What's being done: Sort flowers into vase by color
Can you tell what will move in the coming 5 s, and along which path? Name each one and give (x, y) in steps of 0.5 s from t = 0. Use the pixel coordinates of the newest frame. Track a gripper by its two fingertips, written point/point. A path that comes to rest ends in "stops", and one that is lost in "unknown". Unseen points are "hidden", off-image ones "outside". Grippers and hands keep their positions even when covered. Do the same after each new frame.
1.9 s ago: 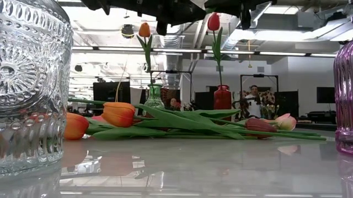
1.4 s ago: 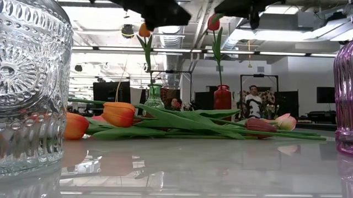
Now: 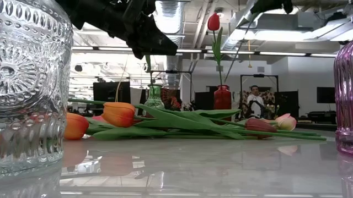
red tulip: (250, 19) (244, 26) (244, 27) (245, 26) (247, 27) (243, 33) (236, 41) (235, 46) (233, 57) stops
robot's left gripper: (176, 53)/(178, 50) (176, 54)/(177, 50) (176, 54)/(177, 50) (176, 54)/(177, 50) (176, 54)/(177, 50) (176, 54)/(177, 50) (176, 54)/(177, 50) (176, 54)/(177, 50) (176, 54)/(177, 50) (179, 56)/(180, 52) (210, 75)/(213, 73)
robot's right gripper: (250, 12)/(251, 13) (244, 17)/(245, 18) (244, 17)/(245, 18) (246, 16)/(246, 17) (249, 17)/(249, 18) (241, 25)/(242, 26) (233, 33)/(234, 34) (236, 37)/(241, 40) (250, 48)/(255, 51) (258, 46)/(260, 51) (267, 49)/(268, 56)

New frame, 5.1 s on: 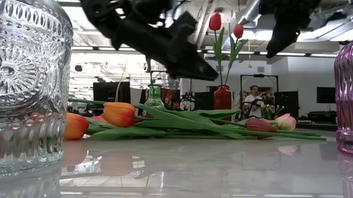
pale pink tulip: (260, 125) (260, 125) (260, 125) (257, 125) (252, 122) (256, 111) (259, 77) (257, 47) (257, 35) stops
robot's left gripper: (216, 80)/(219, 79) (230, 112)/(233, 113) (225, 131)/(229, 133) (224, 134)/(225, 135) (228, 131)/(228, 131) (244, 114)/(244, 114) (262, 72)/(262, 72) (261, 33)/(261, 33) (264, 27)/(264, 27) (264, 25)/(264, 25) (265, 23)/(265, 23)
robot's right gripper: (269, 51)/(269, 57) (268, 45)/(268, 53) (269, 44)/(268, 52) (269, 44)/(268, 52) (269, 44)/(268, 52) (274, 32)/(274, 43) (285, 20)/(287, 32) (275, 20)/(281, 30) (263, 6)/(268, 17) (262, 8)/(269, 20) (259, 18)/(268, 28)

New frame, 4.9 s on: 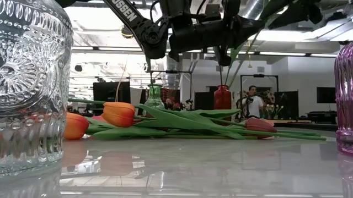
robot's left gripper: (265, 23)/(265, 23) (265, 23)/(265, 23) (266, 22)/(267, 18) (263, 20)/(261, 7) (269, 36)/(269, 27) (270, 39)/(270, 30) stops
robot's right gripper: (260, 18)/(269, 28) (258, 16)/(263, 23) (257, 15)/(258, 16) outside outside outside outside outside outside outside outside

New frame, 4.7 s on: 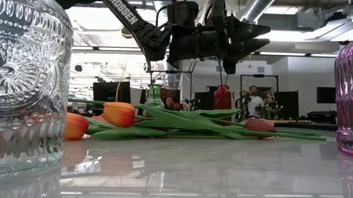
pink tulip: (243, 126) (243, 126) (243, 126) (243, 126) (243, 126) (243, 126) (243, 126) (243, 126) (244, 126) (246, 120) (256, 92)
robot's left gripper: (270, 39)/(271, 29) (270, 38)/(271, 29) (270, 39)/(271, 30) (270, 41)/(271, 32) (269, 49)/(271, 42) (249, 101)/(254, 101) (228, 119)/(233, 121) (219, 127)/(224, 129) (216, 131)/(219, 132) (223, 130)/(223, 130) (254, 97)/(254, 97)
robot's right gripper: outside outside outside outside outside outside (316, 18)/(310, 24) (305, 28)/(301, 32) (301, 25)/(300, 29) (293, 29)/(292, 35) (290, 26)/(292, 34)

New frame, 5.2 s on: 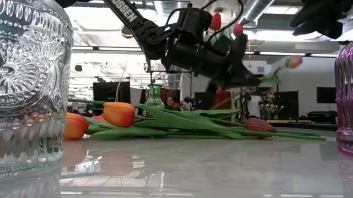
pink tulip: (260, 81) (260, 60) (260, 42) (261, 35) (264, 34) (269, 27) (270, 16) hidden hidden hidden hidden
robot's left gripper: (260, 82)/(260, 82) (265, 51)/(265, 51) (268, 32)/(268, 32) (269, 26)/(269, 26) (270, 25)/(270, 25) (272, 24)/(275, 16) (274, 31)/(279, 19) (274, 36)/(279, 24) (274, 46)/(280, 36) stops
robot's right gripper: (292, 26)/(294, 35) (289, 28)/(293, 38) (271, 21)/(274, 30) (264, 19)/(267, 26) (262, 19)/(262, 20) (266, 2)/(266, 3) outside outside outside outside outside

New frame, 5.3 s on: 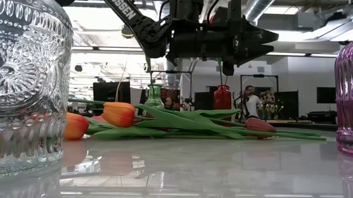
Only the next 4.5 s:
robot's left gripper: (274, 47)/(280, 37) (274, 52)/(280, 42) (274, 52)/(280, 42) (274, 52)/(280, 42) (274, 52)/(280, 42) (273, 53)/(278, 44) (258, 63)/(262, 58) (207, 78)/(204, 74) (188, 89)/(186, 87) (190, 104)/(188, 103)

